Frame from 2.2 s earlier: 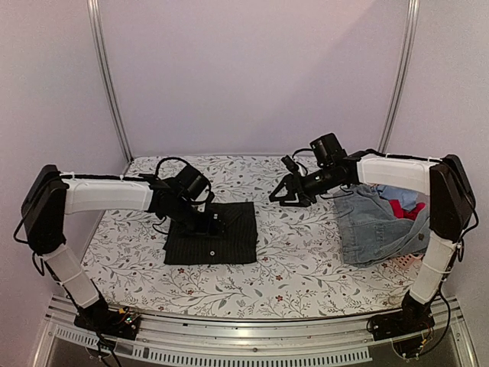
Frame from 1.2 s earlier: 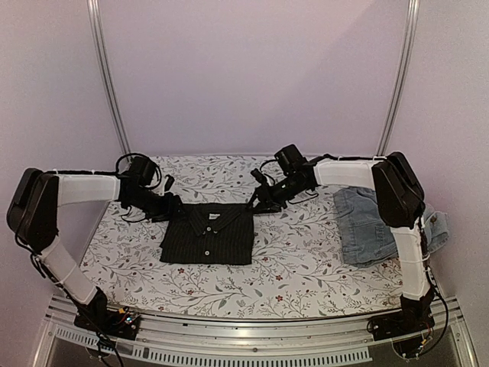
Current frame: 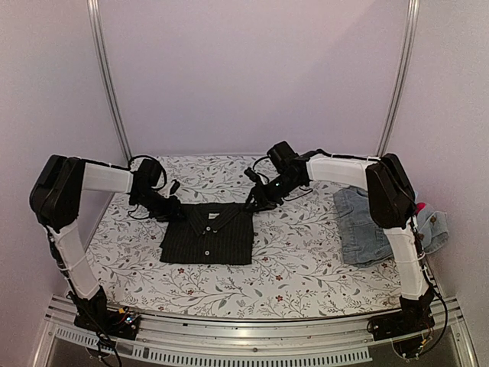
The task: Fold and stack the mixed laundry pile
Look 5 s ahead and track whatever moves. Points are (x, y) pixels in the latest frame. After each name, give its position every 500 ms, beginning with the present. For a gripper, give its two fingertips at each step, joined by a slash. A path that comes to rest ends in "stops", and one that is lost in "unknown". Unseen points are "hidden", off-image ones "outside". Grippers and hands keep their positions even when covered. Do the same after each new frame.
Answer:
folded black striped shirt: (208, 234) (208, 234) (208, 234) (208, 233) (208, 231) (209, 229) (205, 223) (199, 218) (193, 209) (188, 201) (160, 180)
left gripper: (186, 217)/(178, 221) (186, 219)/(181, 222) (186, 219)/(182, 222) (182, 215)/(179, 219) (178, 210)/(176, 214) (174, 205)/(172, 209) (175, 204)/(171, 207) (175, 202)/(170, 205) (186, 198)/(177, 202) (197, 194)/(184, 199) (167, 173)/(157, 179)
right gripper: (244, 207)/(251, 212) (248, 210)/(254, 215) (245, 200)/(248, 203) (244, 202)/(249, 206) (245, 203)/(250, 207) (247, 204)/(251, 209) (244, 204)/(249, 209) (243, 207)/(249, 211) (260, 193)/(270, 197) (278, 179)/(291, 183) (300, 172)/(315, 177)

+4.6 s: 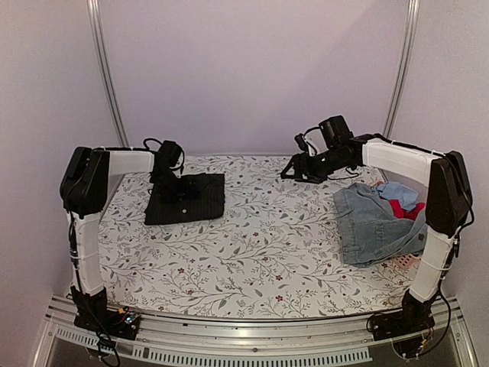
folded black striped shirt: (186, 199) (153, 176) (148, 173) stops
blue denim skirt: (383, 228) (383, 228) (383, 228) (383, 227) (380, 200) (355, 147) (279, 138) (209, 183) (227, 213) (227, 213) (228, 209)
left gripper: (199, 193)/(185, 199) (160, 169)/(151, 174) (175, 136)/(169, 144) (192, 150)/(186, 158) (190, 146)/(183, 155) (187, 144)/(179, 153) (170, 142)/(163, 152) (156, 152)/(148, 163) (184, 186)/(170, 193) (211, 199)/(195, 204) (212, 187)/(203, 191)
right gripper: (281, 176)/(295, 180) (305, 171)/(320, 176) (350, 185)/(371, 190) (360, 211)/(377, 213) (374, 160)/(378, 162) (366, 67)/(366, 71) (307, 57)/(305, 63) (281, 128)/(284, 135) (300, 178)/(312, 184) (279, 180)/(291, 183) (275, 177)/(282, 179)

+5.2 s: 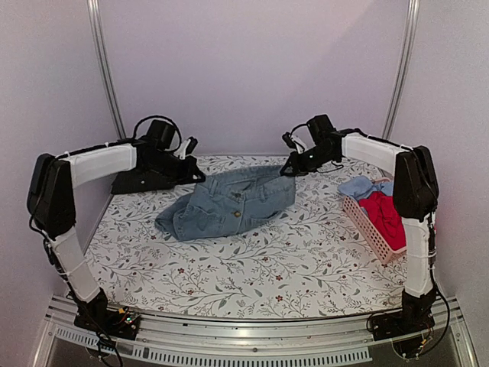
blue denim skirt: (228, 204) (223, 176) (223, 181) (221, 234) (220, 246) (223, 241) (227, 229) (228, 226) (231, 230) stops
left gripper: (206, 177)/(203, 181) (167, 117)/(166, 121) (167, 83)/(165, 87) (178, 137)/(170, 144) (193, 204)/(173, 212) (214, 210)/(188, 215) (226, 194)/(202, 195) (222, 206)/(198, 208) (231, 206)/(208, 207) (200, 211)/(175, 222) (171, 264)/(150, 281)
right gripper: (280, 172)/(283, 175) (296, 108)/(298, 112) (310, 66)/(311, 70) (289, 138)/(300, 144) (257, 195)/(269, 197) (270, 220)/(279, 222) (267, 234)/(277, 236) (274, 230)/(283, 232) (276, 251)/(286, 253) (296, 254)/(308, 259) (295, 266)/(309, 273)

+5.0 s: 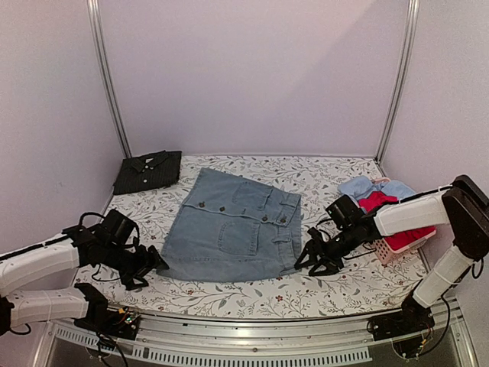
blue denim skirt: (232, 232) (233, 232) (233, 233) (232, 221) (241, 208) (243, 212) (243, 212) (235, 226) (231, 232) stops
left gripper: (169, 268)/(148, 285) (166, 273)/(160, 279) (159, 259)/(157, 263) (175, 196)/(172, 199) (202, 161)/(199, 164) (208, 155)/(191, 172) (233, 200)/(211, 211) (228, 195)/(206, 201) (224, 212)/(204, 219) (237, 263)/(218, 275) (250, 286)/(231, 296)
right gripper: (295, 267)/(309, 274) (293, 269)/(299, 272) (294, 268)/(297, 271) (300, 237)/(303, 241) (302, 203)/(306, 207) (304, 171)/(311, 183) (276, 197)/(286, 201) (263, 240)/(273, 243) (257, 244)/(266, 248) (248, 239)/(257, 243) (244, 251)/(253, 255)

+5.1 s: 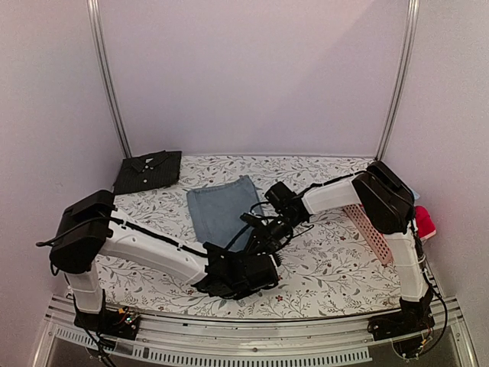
blue denim skirt: (231, 232) (232, 235) (243, 255) (246, 258) (249, 259) (249, 259) (249, 255) (247, 242) (246, 233) stops
left gripper: (253, 288)/(233, 297) (247, 282)/(222, 291) (239, 266)/(223, 274) (234, 241)/(219, 246) (249, 232)/(238, 235) (250, 223)/(241, 226) (230, 202)/(208, 208) (224, 200)/(203, 206) (210, 192)/(191, 200) (211, 232)/(192, 244) (226, 224)/(209, 238)
right gripper: (244, 255)/(254, 259) (246, 238)/(254, 244) (258, 244)/(265, 247) (264, 233)/(269, 237) (260, 205)/(264, 211) (275, 217)/(282, 223) (277, 220)/(284, 227) (268, 222)/(276, 230) (268, 219)/(278, 227) (277, 234)/(291, 243) (264, 223)/(279, 229)

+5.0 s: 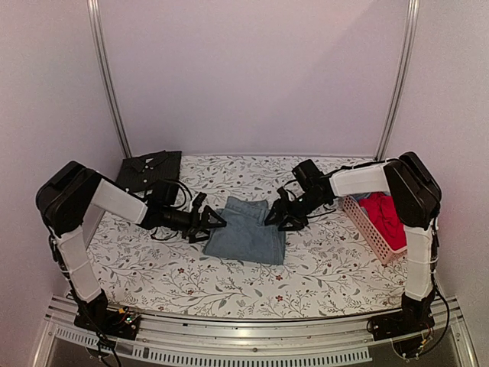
blue denim skirt: (246, 232) (246, 232) (247, 233) (246, 236) (239, 245) (227, 263) (227, 264) (227, 264) (227, 260) (227, 259) (226, 255)
left gripper: (226, 224)/(209, 238) (229, 228)/(211, 236) (224, 216)/(208, 220) (251, 211)/(230, 215) (239, 237)/(214, 240) (244, 248)/(217, 252) (250, 251)/(224, 252) (245, 247)/(220, 250) (242, 236)/(216, 241) (242, 237)/(216, 242) (240, 232)/(215, 237)
right gripper: (264, 223)/(279, 229) (265, 226)/(279, 230) (272, 203)/(282, 209) (264, 205)/(273, 212) (257, 220)/(268, 224) (248, 233)/(257, 238) (250, 235)/(259, 239) (252, 237)/(260, 241) (256, 238)/(262, 243) (253, 237)/(260, 245) (247, 230)/(256, 237)

